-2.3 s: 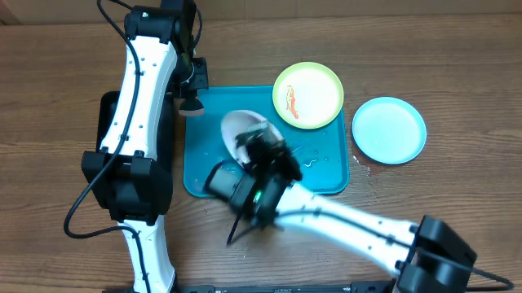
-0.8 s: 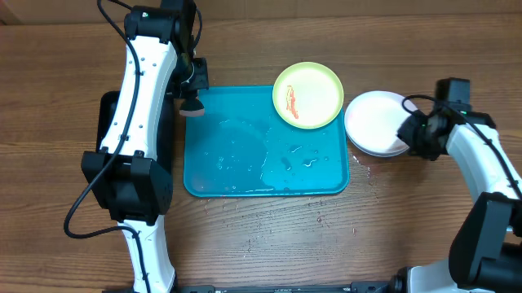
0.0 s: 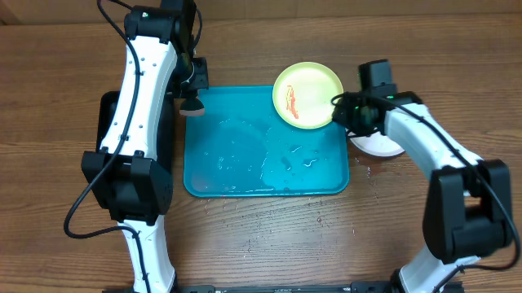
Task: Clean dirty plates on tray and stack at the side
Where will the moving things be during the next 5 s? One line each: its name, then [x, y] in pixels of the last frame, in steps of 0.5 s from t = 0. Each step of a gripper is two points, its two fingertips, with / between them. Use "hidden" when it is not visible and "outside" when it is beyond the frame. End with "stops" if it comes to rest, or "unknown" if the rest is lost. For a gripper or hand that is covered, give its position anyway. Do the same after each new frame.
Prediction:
yellow plate: [308, 95] [305, 99] [266, 138] [260, 133] [258, 134] [258, 132] [257, 131] [256, 131] [253, 132] [249, 137] [247, 137]
green and pink sponge: [191, 106] [191, 106] [192, 105] [192, 104] [192, 105] [205, 114] [231, 135] [255, 143] [244, 132] [241, 149] [259, 144]
robot's left gripper: [192, 96]/[192, 96] [192, 96]/[192, 96] [192, 95]/[192, 95] [192, 94]/[192, 94] [192, 94]/[192, 94] [207, 102]/[208, 102] [238, 129]/[238, 129] [264, 138]/[264, 138] [223, 129]/[224, 129] [252, 152]/[252, 152] [249, 132]/[249, 132]
robot's right gripper: [335, 115]/[345, 120] [325, 125]/[329, 127] [287, 157]/[298, 159] [281, 129]/[300, 121] [290, 125]/[290, 125] [293, 143]/[293, 143] [291, 144]/[291, 144] [291, 144]/[291, 144] [287, 145]/[287, 145] [284, 147]/[284, 147] [282, 146]/[282, 146]

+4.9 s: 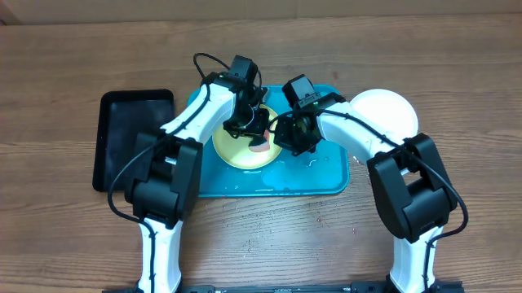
yellow plate: [248, 136] [246, 141] [245, 142] [244, 141] [242, 142] [243, 142] [243, 142] [260, 131] [277, 120] [290, 107] [289, 104]
green and pink sponge: [259, 142] [258, 151] [240, 149] [232, 146] [255, 151] [251, 138] [210, 112] stops
robot's left gripper: [257, 134]/[258, 134] [234, 148]/[234, 148] [261, 131]/[261, 131] [205, 144]/[205, 144] [256, 150]/[256, 150] [249, 130]/[249, 130] [211, 102]/[211, 102] stops
robot's right gripper: [283, 146]/[283, 146] [281, 149]/[281, 149] [281, 148]/[281, 148] [275, 150]/[275, 150] [279, 149]/[279, 149] [279, 149]/[279, 149] [280, 150]/[280, 150] [301, 142]/[301, 142] [333, 128]/[333, 128] [327, 117]/[327, 117] [328, 113]/[328, 113]

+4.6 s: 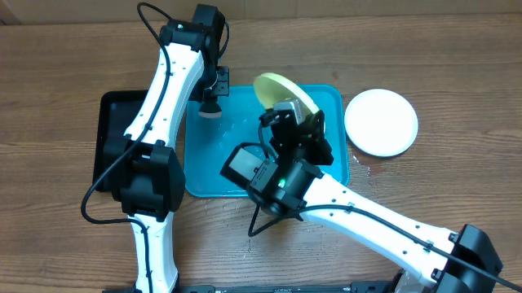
yellow plate: [289, 104] [289, 103] [308, 120] [371, 98] [375, 107] [379, 117] [381, 121] stops
green and pink sponge: [210, 108] [210, 108] [210, 108] [210, 108] [200, 107] [191, 106] [144, 120] [138, 158] [148, 173] [147, 170] [146, 166]
robot's left gripper: [210, 99]/[210, 99] [210, 99]/[210, 99] [210, 99]/[210, 99] [210, 99]/[210, 99] [210, 99]/[210, 99] [203, 97]/[203, 97] [140, 107]/[140, 107] [136, 148]/[137, 148] [134, 166]/[155, 159] [111, 138]/[155, 125] [105, 138]/[152, 125]
robot's right gripper: [327, 115]/[327, 115] [327, 116]/[327, 116] [349, 125]/[349, 125] [407, 119]/[407, 119] [423, 131]/[423, 131] [403, 130]/[423, 146] [377, 98]/[407, 114] [354, 99]/[386, 111] [353, 99]/[386, 112] [369, 94]/[410, 106] [404, 114]/[454, 123]

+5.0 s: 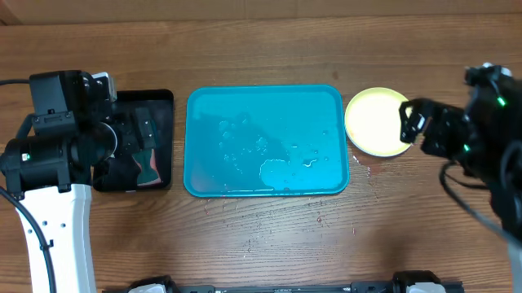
robot's left gripper: [105, 138]/[152, 125] [105, 138]/[153, 125] [105, 138]/[153, 125] [105, 138]/[153, 125] [105, 138]/[153, 125] [105, 138]/[153, 125] [105, 138]/[152, 125] [98, 142]/[149, 134] [118, 167]/[165, 163] [128, 175]/[172, 170] [128, 175]/[172, 170]
robot's right gripper: [404, 114]/[454, 123] [407, 117]/[458, 126] [412, 92]/[465, 97] [386, 148]/[431, 146] [376, 164]/[418, 161] stops

